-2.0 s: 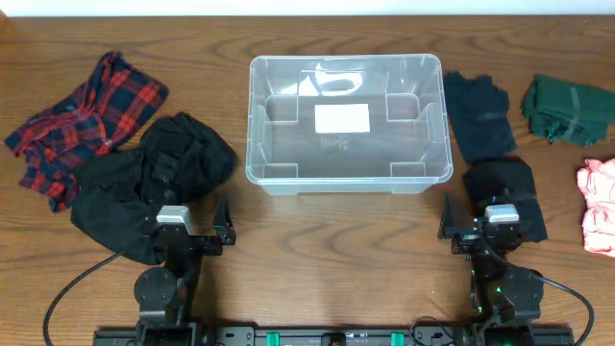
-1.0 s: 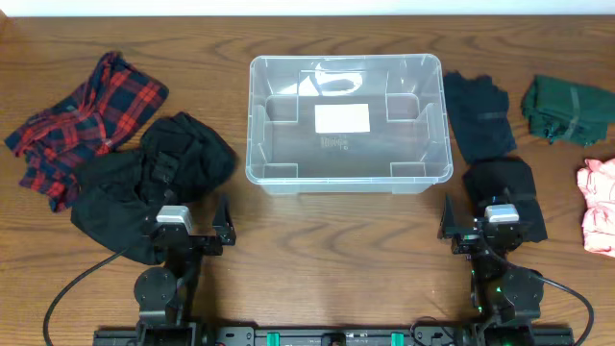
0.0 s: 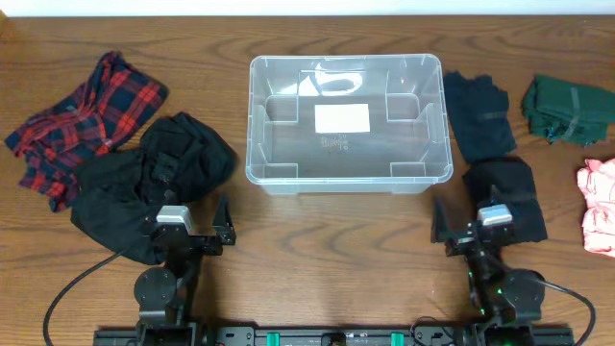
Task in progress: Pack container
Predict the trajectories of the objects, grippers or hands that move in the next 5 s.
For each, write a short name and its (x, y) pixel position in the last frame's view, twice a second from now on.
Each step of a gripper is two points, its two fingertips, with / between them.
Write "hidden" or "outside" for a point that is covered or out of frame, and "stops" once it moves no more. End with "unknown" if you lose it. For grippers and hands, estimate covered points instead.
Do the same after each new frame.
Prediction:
black taped folded garment: (505, 201) (505, 201) (505, 201) (505, 201) (505, 201) (505, 201) (505, 201) (505, 201) (501, 200) (502, 183) (523, 114)
robot's right gripper: (434, 196)/(489, 187) (425, 178)/(477, 160) (403, 147)/(445, 128) (490, 121)/(542, 125) (539, 150)/(576, 180) (554, 193)/(582, 235) (531, 203)/(556, 242) (530, 211)/(548, 236) (537, 224)/(538, 225) (543, 208)/(544, 209) (567, 110)/(568, 110)

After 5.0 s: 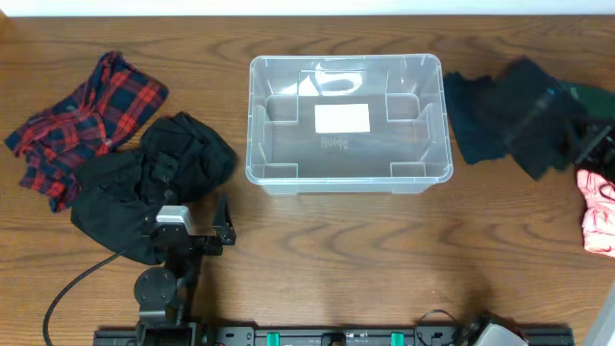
black taped folded garment: (531, 117) (397, 74) (320, 84) (308, 103) (306, 111) (309, 115) stops
robot's right gripper: (573, 116)/(574, 117) (431, 66)/(432, 66) (346, 74)/(347, 74) (329, 92)/(330, 92) (315, 91)/(338, 89) (321, 71)/(336, 67) (343, 78)/(344, 78) (495, 102)/(518, 116) (500, 138)/(525, 159) (493, 142)/(514, 158) (499, 135)/(514, 146)

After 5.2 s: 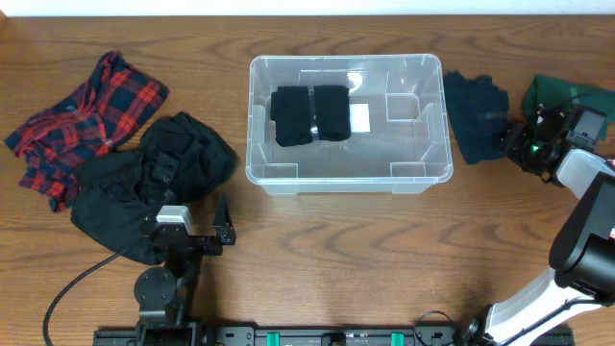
navy taped folded garment: (479, 116) (478, 116) (502, 108) (465, 94) (392, 87) (384, 106) (388, 107) (393, 107) (392, 112) stops
robot's right gripper: (496, 136)/(511, 147) (503, 137)/(503, 137) (521, 119)/(521, 119) (508, 83)/(508, 83) (410, 98)/(410, 98) (401, 95)/(401, 95) (403, 96)/(403, 96) (399, 88)/(429, 71) (407, 93)/(411, 91) (414, 121)/(414, 121) (421, 111)/(421, 111)

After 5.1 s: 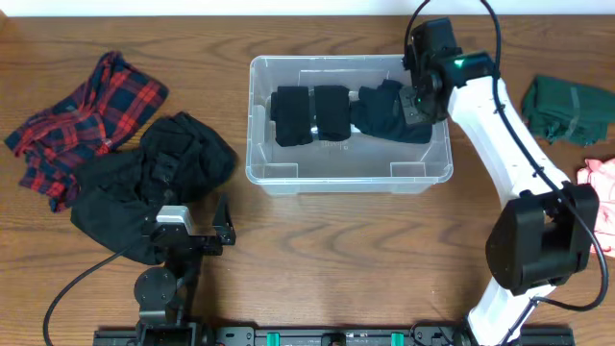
green taped folded garment: (570, 111) (570, 111) (570, 111) (570, 111) (570, 111) (570, 111) (570, 111) (570, 111) (573, 112) (575, 106) (567, 68)
robot's right gripper: (420, 109)/(420, 109) (412, 108)/(412, 108) (408, 110)/(409, 110) (412, 63)/(466, 56) (559, 59)/(605, 86) (592, 106)/outside (589, 112)/outside (582, 119)/(613, 143) (595, 128)/(595, 128) (595, 125)/(596, 126) (593, 60)/(594, 60)

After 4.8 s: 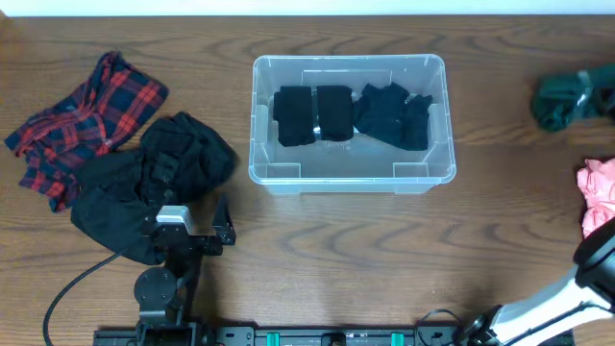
green taped folded garment: (578, 96) (512, 60) (388, 74) (323, 124) (313, 140) (313, 145) (318, 151) stops
robot's right gripper: (604, 87)/(604, 87) (534, 43)/(535, 43) (401, 72)/(401, 72) (336, 122)/(337, 123) (329, 130)/(330, 130) (306, 130)/(333, 140) (384, 111)/(422, 123) (570, 145)/(604, 192) outside outside outside

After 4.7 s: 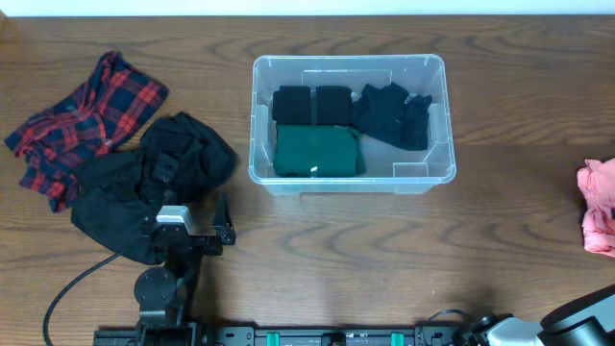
pink garment: (603, 207) (603, 206) (603, 204) (599, 193) (582, 156) (545, 104) (449, 88) (389, 105) (363, 112) (353, 111) (356, 125)
robot's right gripper: outside (612, 226)/outside outside (611, 231)/(611, 231) (602, 168)/(602, 168) (562, 86)/(562, 86) (445, 76)/(445, 76) (389, 104)/(389, 104) (368, 106)/(368, 106) (359, 105)/(359, 105) (364, 121)/(364, 121)

